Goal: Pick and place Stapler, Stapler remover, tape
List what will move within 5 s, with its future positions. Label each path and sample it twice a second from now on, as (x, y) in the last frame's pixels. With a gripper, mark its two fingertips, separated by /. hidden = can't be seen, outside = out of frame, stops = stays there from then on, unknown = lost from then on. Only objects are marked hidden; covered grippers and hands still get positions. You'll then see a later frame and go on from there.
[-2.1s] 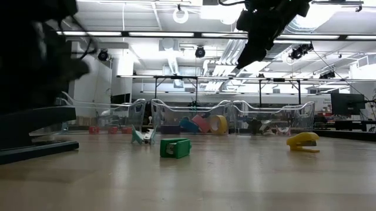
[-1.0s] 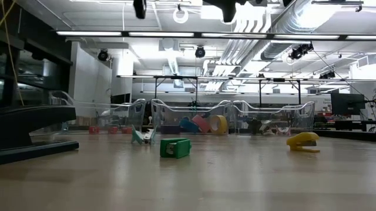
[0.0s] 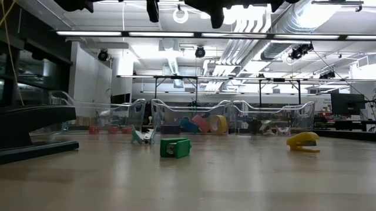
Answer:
dark blue tape roll: hidden (183, 1) (185, 6) (188, 25) (193, 64) (187, 93) (174, 111) (173, 122) stops
robot's left gripper: outside outside outside (178, 23)/(182, 12) (154, 41)/(160, 34) (136, 51)/(141, 48) (126, 62)/(130, 59) (125, 63)/(128, 60) stops
robot's right gripper: outside/(184, 1) outside outside (191, 29)/(192, 30) (209, 65)/(210, 65) (191, 92)/(192, 92) (180, 109)/(182, 109) (180, 113)/(186, 115) (200, 86)/(208, 89) (235, 69)/(240, 72) (274, 84)/(283, 88)

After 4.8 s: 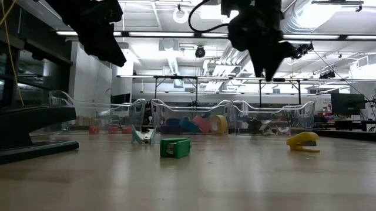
yellow stapler: (303, 142) (303, 142) (303, 142) (303, 142) (303, 142) (301, 140) (246, 75) (208, 24) (204, 10) (205, 3) (203, 3)
robot's left gripper: (123, 65)/(126, 62) (123, 65)/(126, 61) (123, 65)/(125, 61) (121, 67)/(123, 63) (121, 67)/(123, 63) (121, 67)/(123, 63) (140, 45)/(140, 39) (159, 14)/(156, 12) (182, 2)/(182, 0) outside (197, 0)/outside
robot's right gripper: (258, 76)/(267, 80) (285, 104)/(298, 109) (292, 122)/(306, 128) (309, 147)/(324, 149) (310, 149)/(318, 151) (316, 147)/(320, 149) (251, 78)/(253, 84) (204, 20)/(204, 27) outside outside outside/(202, 7)

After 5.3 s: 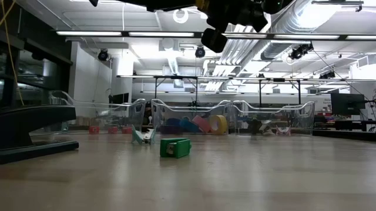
yellow stapler: (200, 3) (199, 4) (198, 4) (196, 5) (196, 6) (195, 5) (166, 55) (143, 87) (129, 111) (129, 119) (129, 125)
robot's left gripper: (197, 3)/(195, 1) (200, 5)/(198, 4) (200, 3)/(199, 2) (199, 4)/(198, 3) (198, 7)/(197, 6) (198, 10)/(197, 9) (162, 54)/(163, 54) (130, 84)/(132, 84) (121, 116)/(124, 116) (119, 122)/(128, 122) (122, 105)/(131, 104)
robot's right gripper: outside/(201, 5) outside/(199, 6) outside/(200, 6) (201, 6)/(199, 13) (199, 6)/(197, 14) (206, 2)/(201, 20) (227, 50)/(227, 62) (226, 61)/(227, 70) stops

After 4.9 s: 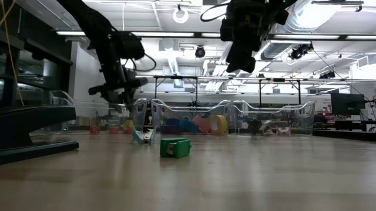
robot's left gripper: (121, 112)/(130, 111) (132, 83)/(136, 82) (139, 75)/(139, 75) (134, 74)/(134, 74) (139, 65)/(129, 63) (152, 95)/(122, 103) (151, 122)/(120, 133) (165, 120)/(135, 132) (164, 137)/(133, 143) (144, 141)/(130, 143) (141, 142)/(132, 143)
robot's right gripper: (227, 62)/(227, 70) (238, 67)/(237, 75) (231, 72)/(233, 78) (212, 57)/(219, 63) (218, 47)/(227, 56) (229, 46)/(237, 56) (235, 47)/(241, 57) (240, 48)/(245, 58) (245, 50)/(250, 60) (248, 53)/(252, 62) (248, 53)/(252, 62)

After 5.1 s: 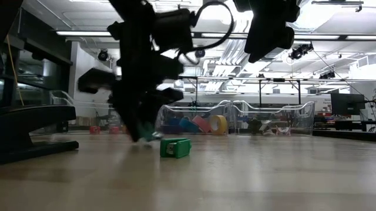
teal staple remover: (148, 132) (216, 73) (222, 62) (240, 26) (243, 21) (246, 17) (249, 13) (251, 11) (251, 11) (247, 23) (259, 56)
robot's left gripper: (147, 139)/(138, 139) (209, 80)/(206, 80) (216, 69)/(215, 68) (234, 35)/(234, 33) (236, 31)/(237, 29) (240, 27)/(240, 24) (244, 21)/(244, 18) (244, 20)/(245, 17) (244, 21)/(245, 17) (237, 30)/(239, 28) (216, 49)/(219, 49)
robot's right gripper: (248, 53)/(252, 62) (242, 49)/(244, 57) (263, 36)/(265, 42) (269, 4)/(270, 10) outside/(252, 11) (248, 7)/(246, 18) (248, 10)/(247, 16) (248, 11)/(247, 15) (250, 10)/(248, 14) (250, 20)/(249, 23) (265, 50)/(264, 52)

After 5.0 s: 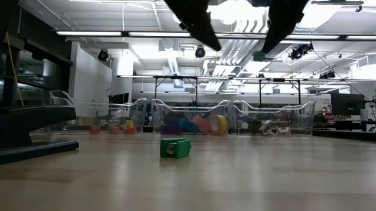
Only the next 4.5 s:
teal staple remover: (259, 56) (265, 79) (270, 103) (270, 118) (269, 125) stops
robot's left gripper: (216, 49)/(219, 49) (187, 74)/(189, 71) (177, 85)/(178, 82) (172, 86)/(173, 83) (174, 85)/(175, 82) (169, 84)/(169, 80) (172, 81)/(175, 76) (161, 77)/(172, 73) (151, 93)/(170, 87) (162, 116)/(185, 108)
robot's right gripper: (265, 50)/(264, 52) (268, 71)/(271, 71) (270, 95)/(273, 95) (269, 114)/(272, 114) (268, 117)/(278, 116) (264, 93)/(276, 94) (258, 62)/(270, 67) (268, 54)/(275, 61) (284, 27)/(285, 40) (295, 20)/(293, 33)

